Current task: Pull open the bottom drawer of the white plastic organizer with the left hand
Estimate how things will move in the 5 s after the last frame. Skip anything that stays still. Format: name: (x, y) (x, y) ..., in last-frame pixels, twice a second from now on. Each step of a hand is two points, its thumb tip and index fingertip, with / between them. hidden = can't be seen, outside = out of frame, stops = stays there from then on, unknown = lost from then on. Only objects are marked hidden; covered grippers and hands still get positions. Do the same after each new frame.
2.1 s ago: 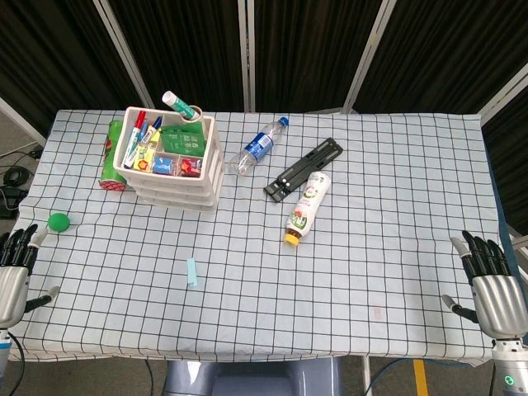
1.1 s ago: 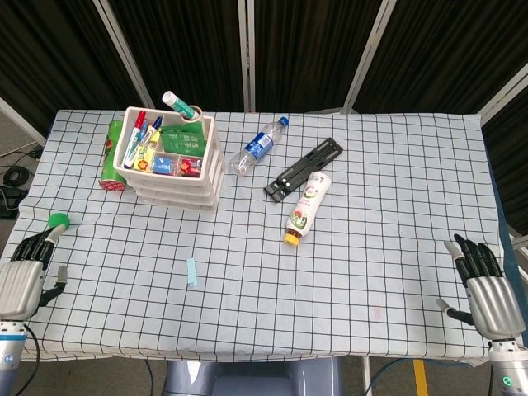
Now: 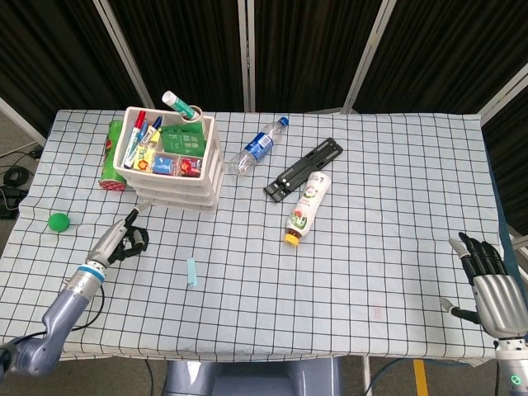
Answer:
left robot hand: (138, 233)/(150, 202) (153, 229)/(163, 203) (160, 225)/(171, 199) (168, 224)/(178, 197) (172, 224)/(182, 197) (176, 226)/(185, 200) (177, 225)/(186, 200) (172, 233)/(189, 213) (170, 232)/(181, 208) (175, 230)/(186, 206) (174, 230)/(184, 206)

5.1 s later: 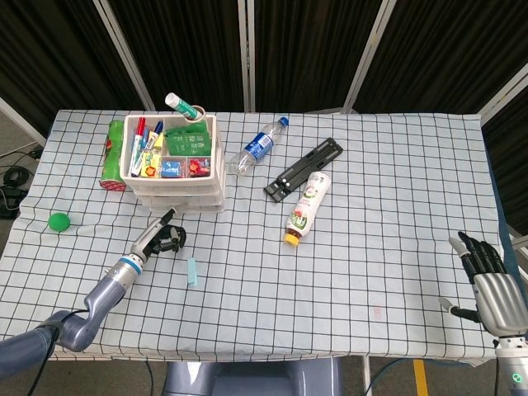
clear plastic drawer: (184, 189) (184, 189) (184, 189) (187, 192) (187, 195) (187, 195) (187, 195) (187, 195) (187, 196) (189, 202) (189, 210)
left robot hand: (173, 230)/(183, 205) (175, 225)/(186, 202) (178, 225)/(191, 203) (182, 228)/(196, 209) (181, 236)/(200, 221) (169, 239)/(184, 214) (161, 235)/(172, 208) (150, 230)/(163, 204) (149, 228)/(164, 206) (151, 229)/(166, 215) (152, 234)/(167, 224)

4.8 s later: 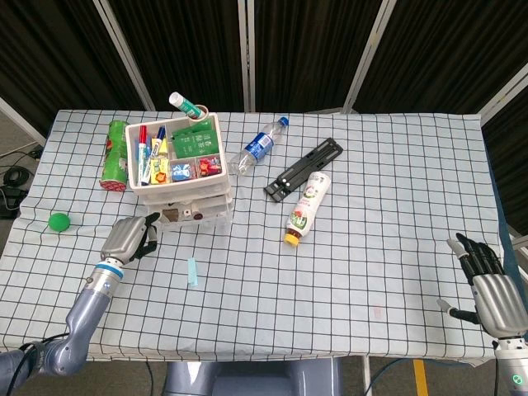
clear plastic drawer: (190, 207) (188, 214) (187, 218) (188, 227) (189, 233) stops
small white keychain with black ring: hidden (182, 209) (182, 211) (182, 218) (183, 224) stops
left robot hand: (153, 230)/(167, 220) (151, 240)/(167, 230) (153, 246)/(169, 234) (153, 255)/(171, 244) (154, 260)/(173, 251) (154, 264)/(173, 254) (153, 264)/(172, 253) (151, 265)/(171, 252) (134, 255)/(158, 236) (148, 253)/(167, 218) (165, 243)/(182, 221)

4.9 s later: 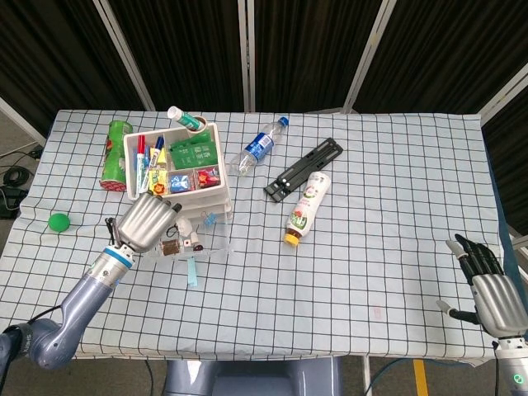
small white keychain with black ring: (182, 227) (182, 227) hidden hidden hidden hidden hidden hidden (173, 219) (131, 227) (111, 237)
left robot hand: (163, 243)/(181, 219) (173, 245)/(188, 227) (178, 245)/(192, 229) (179, 244)/(193, 230) (180, 240)/(192, 229) (181, 238)/(192, 228) (182, 236)/(191, 227) (182, 236)/(191, 228) (171, 230)/(183, 222) (129, 237)/(140, 229) (104, 244)/(113, 230)

